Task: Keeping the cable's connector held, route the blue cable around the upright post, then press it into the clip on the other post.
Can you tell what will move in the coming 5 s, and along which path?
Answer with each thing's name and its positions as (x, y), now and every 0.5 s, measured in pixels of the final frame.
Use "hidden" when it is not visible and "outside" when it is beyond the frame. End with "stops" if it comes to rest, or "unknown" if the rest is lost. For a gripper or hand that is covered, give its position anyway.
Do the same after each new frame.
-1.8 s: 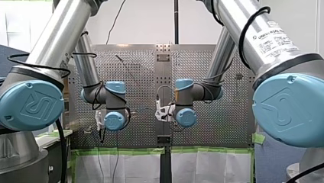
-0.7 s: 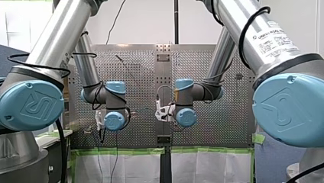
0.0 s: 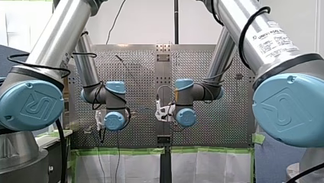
thin blue cable: (118, 147) (117, 147) (117, 147) (118, 147) (117, 147) (117, 147) (118, 147) (115, 148) (111, 151) (113, 149) (114, 140)
robot's left gripper: (127, 112) (127, 112) (127, 112) (127, 112) (127, 112) (127, 112) (127, 111) (126, 117) (124, 123) (126, 117) (123, 103)
robot's right gripper: (174, 108) (174, 108) (174, 108) (174, 108) (174, 108) (174, 108) (174, 108) (172, 112) (174, 130) (175, 123) (168, 102)

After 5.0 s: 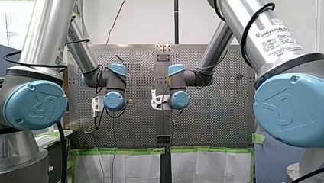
thin blue cable: (114, 140) (113, 131) (112, 123) (110, 114) (104, 113) (101, 114) (99, 114) (96, 114) (97, 117) (104, 120) (114, 122)
robot's left gripper: (123, 103) (122, 87) (120, 67) (115, 46) (112, 37) (109, 37) (106, 40) (107, 52) (109, 62) (110, 69) (111, 72)
robot's right gripper: (168, 102) (166, 79) (163, 74) (160, 66) (158, 55) (158, 46) (155, 50) (156, 47) (157, 53) (157, 67) (157, 81)

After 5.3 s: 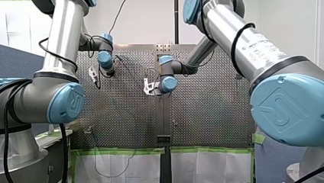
thin blue cable: (119, 122) (120, 117) (120, 115) (120, 114) (120, 113) (121, 112) (122, 111) (122, 109) (123, 108) stops
robot's left gripper: (112, 72) (112, 72) (112, 72) (112, 72) (112, 72) (112, 72) (112, 72) (112, 72) (111, 72) (113, 74) (117, 79)
robot's right gripper: (158, 91) (161, 109) (166, 128) (169, 142) (174, 146) (179, 147) (187, 150) (193, 159) (193, 155) (193, 143) (194, 138)

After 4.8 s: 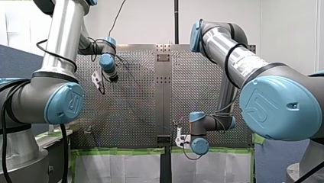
thin blue cable: (124, 107) (125, 108) (124, 107) (124, 107) (123, 106) (123, 105) (123, 104) (122, 103) (122, 101) stops
robot's left gripper: (116, 78) (118, 81) (114, 82) (110, 77) (107, 77) (110, 72) (109, 67) (107, 60) (101, 47) (106, 44) (111, 46)

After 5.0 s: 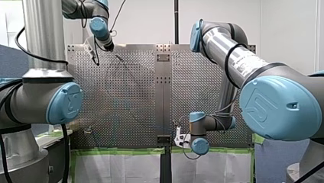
robot's left gripper: (111, 46) (111, 38) (111, 41) (111, 45) (111, 46) (113, 46) (110, 46) (110, 46) (114, 49) (123, 55) (131, 60)

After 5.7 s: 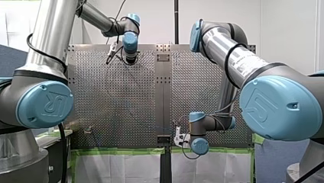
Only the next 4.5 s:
robot's left gripper: (133, 60) (132, 64) (130, 71) (128, 74) (127, 81) (126, 92) (125, 93) (126, 102) (128, 103) (129, 109)

